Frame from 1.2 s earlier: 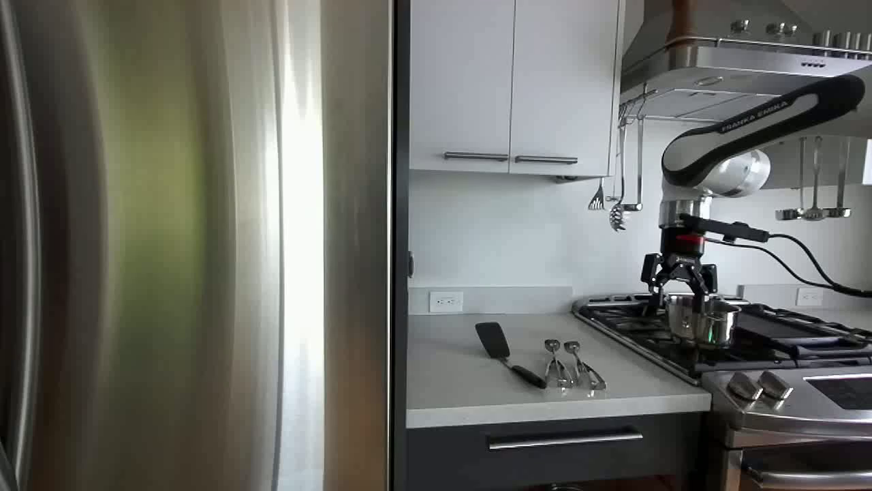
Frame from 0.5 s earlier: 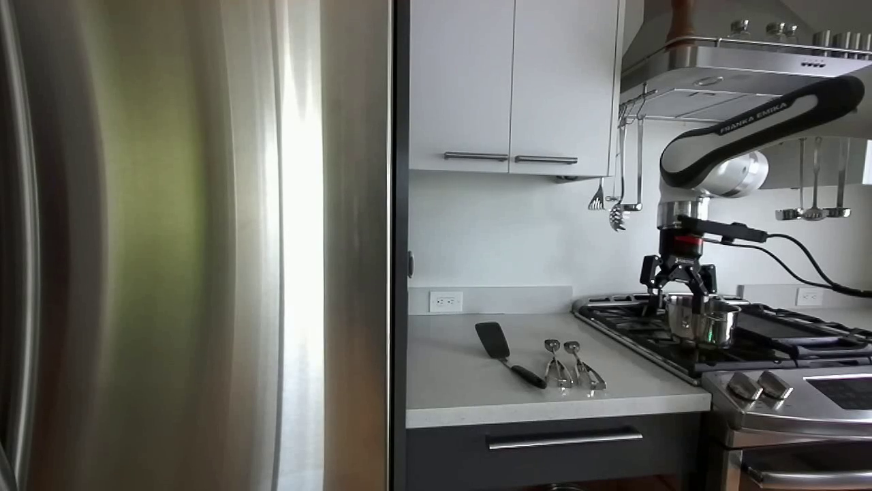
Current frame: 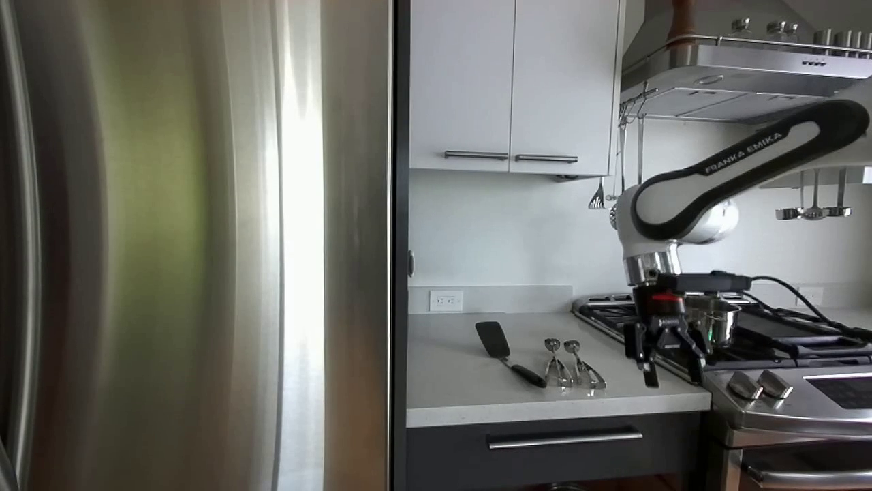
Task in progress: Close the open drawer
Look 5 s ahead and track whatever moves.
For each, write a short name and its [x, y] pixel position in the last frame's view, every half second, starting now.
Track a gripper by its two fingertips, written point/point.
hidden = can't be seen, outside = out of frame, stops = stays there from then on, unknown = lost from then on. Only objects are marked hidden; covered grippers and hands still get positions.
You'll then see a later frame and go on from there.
gripper: [697, 382]/[655, 388] [696, 476]/[647, 488] [692, 474]/[643, 484] outside outside outside outside outside outside outside outside

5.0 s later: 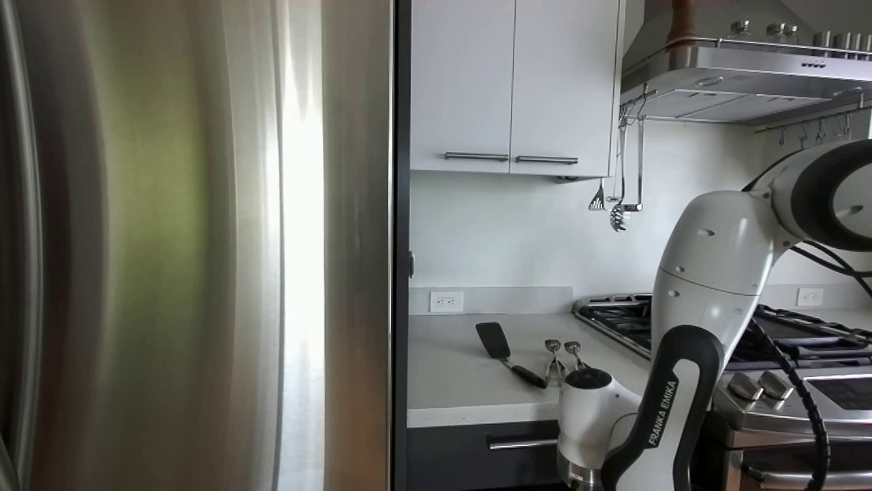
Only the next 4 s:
gripper: outside outside outside outside outside outside outside outside [619, 463]/[579, 480]

